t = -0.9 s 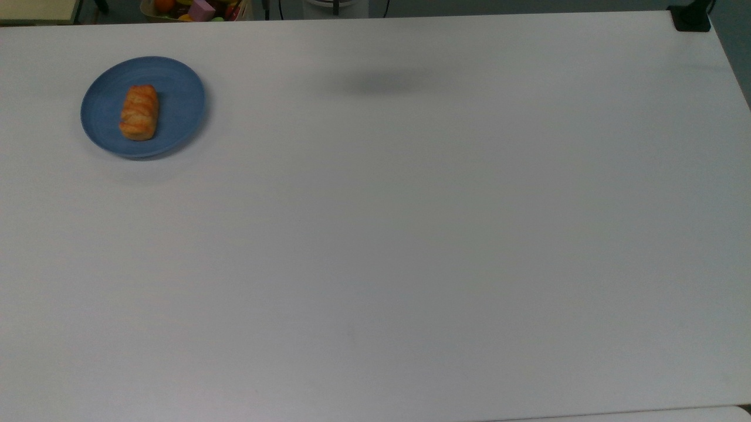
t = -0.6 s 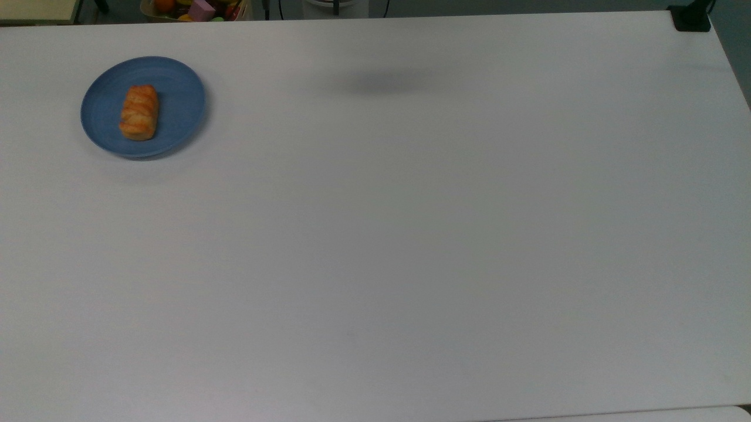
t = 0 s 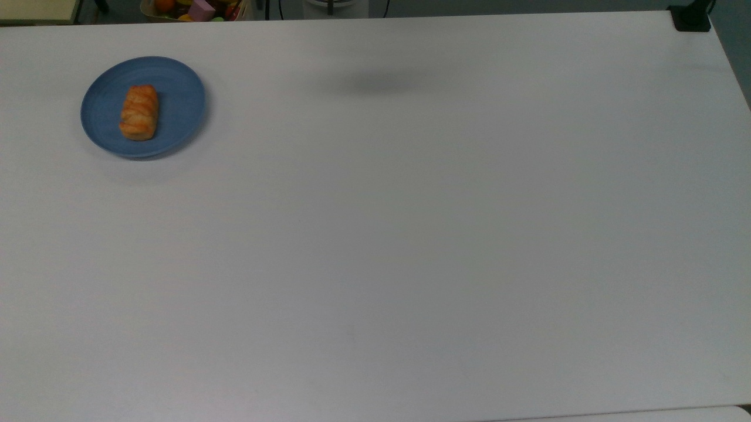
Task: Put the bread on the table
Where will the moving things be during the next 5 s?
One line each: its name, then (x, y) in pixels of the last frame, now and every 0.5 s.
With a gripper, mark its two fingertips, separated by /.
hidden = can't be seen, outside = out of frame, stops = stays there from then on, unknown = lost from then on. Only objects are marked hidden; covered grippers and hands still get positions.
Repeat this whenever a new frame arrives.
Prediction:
golden bread roll: (140, 113) (140, 113) (140, 113) (140, 113) (140, 113) (139, 113) (135, 112) (119, 102) (92, 80) (81, 72) (79, 126)
gripper: (261, 6)/(325, 10) outside (85, 20)/(149, 27) (82, 58)/(140, 62) (109, 99)/(159, 102) (120, 111)/(164, 114) (135, 115)/(150, 116) (119, 100)/(132, 101) (91, 74)/(106, 76) (81, 66)/(97, 68) (63, 97)/(80, 99)

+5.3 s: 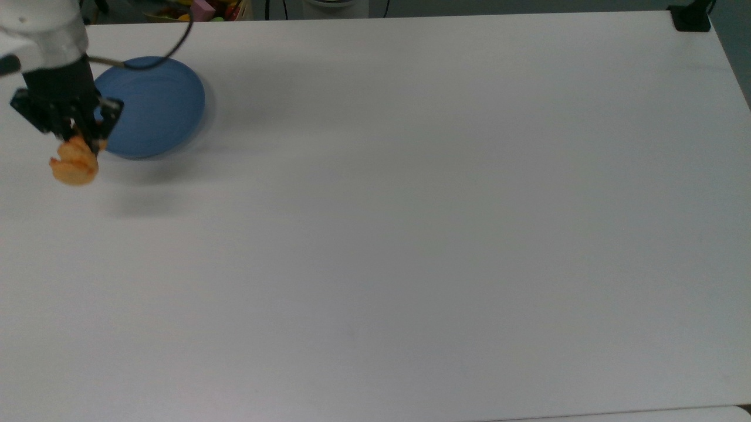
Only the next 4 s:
golden bread roll: (77, 157) (105, 217) (127, 252) (135, 264) stops
gripper: (77, 150)/(94, 152) (103, 219)/(122, 220) (123, 257)/(143, 258) (120, 262)/(156, 264) (104, 258)/(162, 262) (91, 240)/(155, 247) (161, 162)/(228, 168) (249, 67)/(315, 65) (272, 31)/(335, 31)

